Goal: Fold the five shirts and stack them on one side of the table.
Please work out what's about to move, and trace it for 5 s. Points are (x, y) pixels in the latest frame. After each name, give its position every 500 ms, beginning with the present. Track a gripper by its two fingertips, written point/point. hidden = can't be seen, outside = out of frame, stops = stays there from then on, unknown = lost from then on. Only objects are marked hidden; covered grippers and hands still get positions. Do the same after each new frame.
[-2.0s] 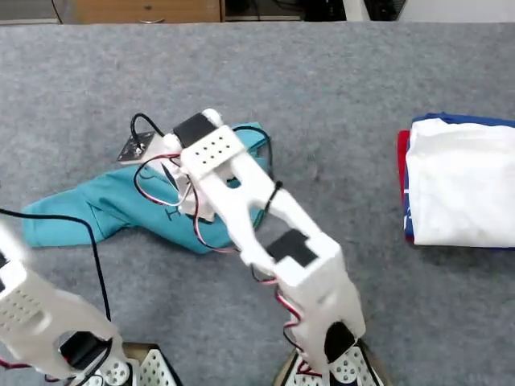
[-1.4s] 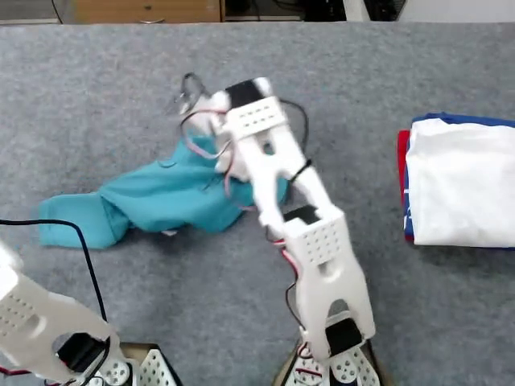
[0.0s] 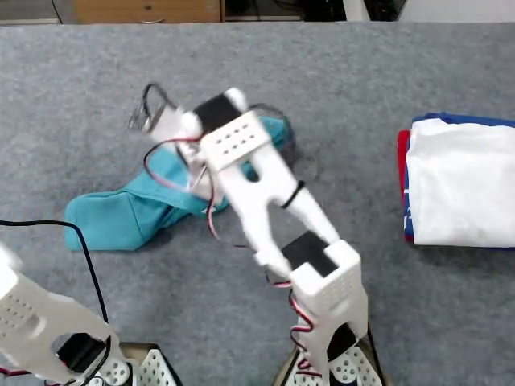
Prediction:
teal printed T-shirt: (174, 183) (174, 183) (175, 183) (176, 183) (176, 183) (176, 183) (183, 182) (197, 180) (225, 179) stops
left gripper: outside outside outside outside outside outside outside outside (29, 170)/(19, 171) (124, 216)/(97, 213) (137, 221)/(115, 216)
right gripper: (220, 183)/(205, 199) (212, 206)/(198, 221) (220, 202)/(208, 215) (228, 199)/(218, 209) (227, 202)/(220, 210) (222, 209)/(219, 214) (247, 185)/(244, 189) (284, 161)/(281, 166) (333, 172)/(331, 177) (340, 177)/(337, 182) (340, 179)/(337, 184)

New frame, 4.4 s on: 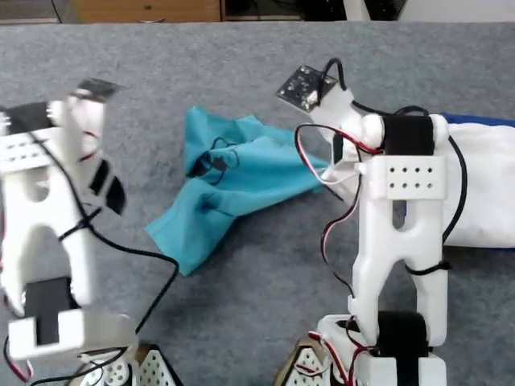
teal printed T-shirt: (229, 179) (228, 180) (228, 180) (228, 180) (218, 170) (206, 136) (177, 138) (171, 161) (187, 158) (167, 223) (212, 209)
left gripper: (121, 215)/(93, 212) (134, 220)/(112, 215) (147, 225)/(130, 218) (159, 230)/(148, 220) (137, 178)/(131, 176) (91, 96)/(88, 97) (18, 49)/(16, 53) outside outside (0, 137)/(0, 143) (124, 68)/(120, 69)
right gripper: (340, 177)/(337, 182) (340, 179)/(337, 183) (340, 180)/(337, 185) (340, 182)/(337, 187) (344, 164)/(341, 169) (354, 120)/(352, 126) (369, 74)/(368, 82) (399, 72)/(399, 85) (431, 101)/(426, 115) (390, 157)/(389, 167) (365, 131)/(363, 138)

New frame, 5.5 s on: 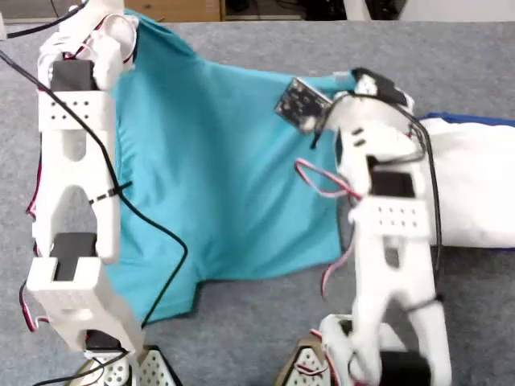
teal printed T-shirt: (212, 171) (208, 154) (205, 192) (205, 204) (204, 210) stops
left gripper: (135, 23)/(131, 22) (131, 10)/(127, 8) (123, 112)/(119, 111) (114, 178)/(109, 177) (105, 223)/(100, 222) (103, 253)/(93, 250) (103, 262)/(85, 256) (71, 239)/(51, 239) (39, 227)/(19, 231) (21, 218)/(2, 225) outside
right gripper: (352, 71)/(351, 77) (328, 56)/(327, 63) (322, 121)/(320, 126) (330, 166)/(328, 170) (332, 175)/(329, 180) (335, 179)/(330, 186) (346, 182)/(335, 195) (345, 163)/(331, 179) (330, 148)/(316, 162) (331, 133)/(318, 142) (326, 126)/(312, 137)

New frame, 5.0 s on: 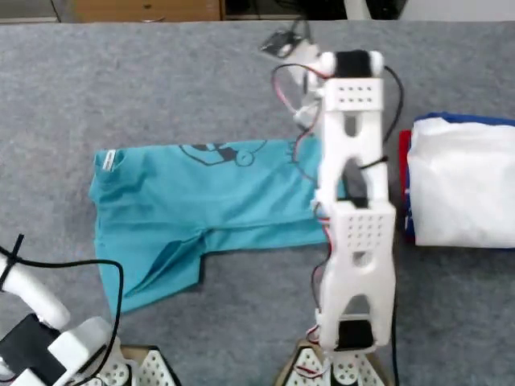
right gripper: (326, 126)/(312, 137) (238, 198)/(225, 213) (186, 232)/(175, 248) (184, 239)/(177, 255) (190, 253)/(184, 268) (168, 260)/(161, 276) (148, 275)/(142, 291) (142, 271)/(135, 286) (138, 273)/(132, 288) (130, 272)/(123, 288) (121, 272)/(114, 287)

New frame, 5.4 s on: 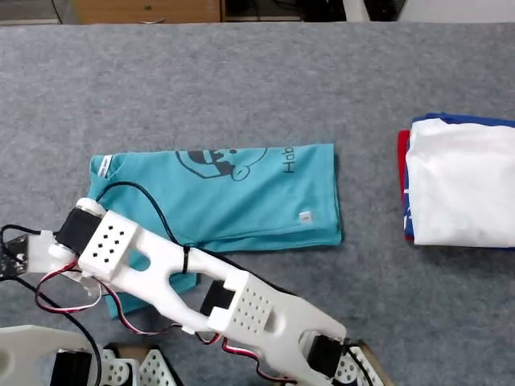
right gripper: (114, 271)/(106, 287) (115, 239)/(107, 255) (116, 207)/(108, 223) (117, 175)/(109, 191) (119, 180)/(111, 195) (122, 184)/(113, 199) (149, 156)/(139, 172) (151, 269)/(143, 285) (167, 294)/(161, 310) (169, 292)/(164, 307) (166, 296)/(163, 304)

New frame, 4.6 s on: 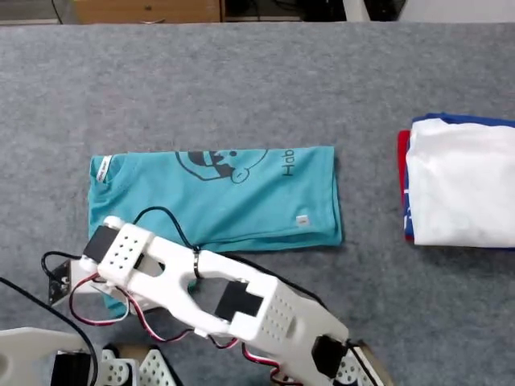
teal printed T-shirt: (201, 215) (202, 218) (207, 211) (213, 203) (216, 201) stops
right gripper: (169, 291)/(164, 306) (165, 297)/(162, 304) (157, 265)/(154, 270) (155, 225)/(152, 230) (164, 198)/(159, 206) (168, 187)/(159, 198) (156, 205)/(147, 217) (171, 175)/(161, 187) (206, 141)/(196, 155) (282, 133)/(270, 149) (363, 151)/(350, 169)

